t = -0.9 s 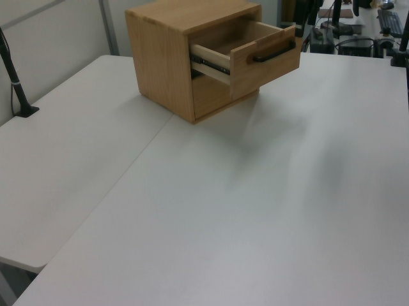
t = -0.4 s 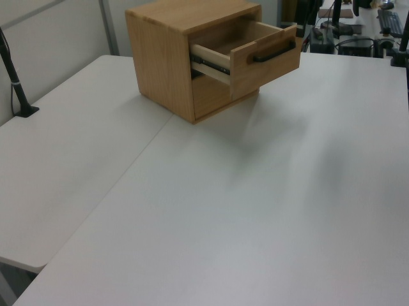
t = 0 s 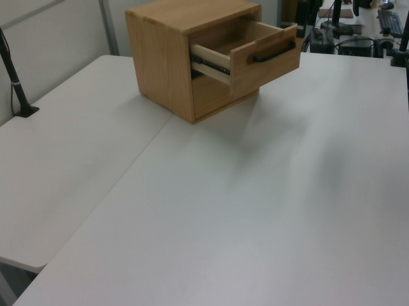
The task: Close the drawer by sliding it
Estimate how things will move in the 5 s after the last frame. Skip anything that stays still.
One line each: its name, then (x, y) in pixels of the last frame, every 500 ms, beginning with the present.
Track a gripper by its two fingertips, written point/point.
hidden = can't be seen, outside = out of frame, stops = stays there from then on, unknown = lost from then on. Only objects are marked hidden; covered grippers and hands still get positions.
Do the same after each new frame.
wooden drawer with black handle: (245, 56) (245, 56) (242, 55) (232, 51) (216, 45) (204, 40) stops
gripper: (311, 26)/(300, 37) (298, 54)/(296, 55) (276, 58)/(276, 58) (263, 55)/(263, 55) (250, 44)/(250, 44) (241, 41)/(241, 41) (240, 42)/(240, 42) (253, 43)/(253, 43) (275, 47)/(275, 47) (300, 51)/(300, 51) (308, 49)/(307, 50)

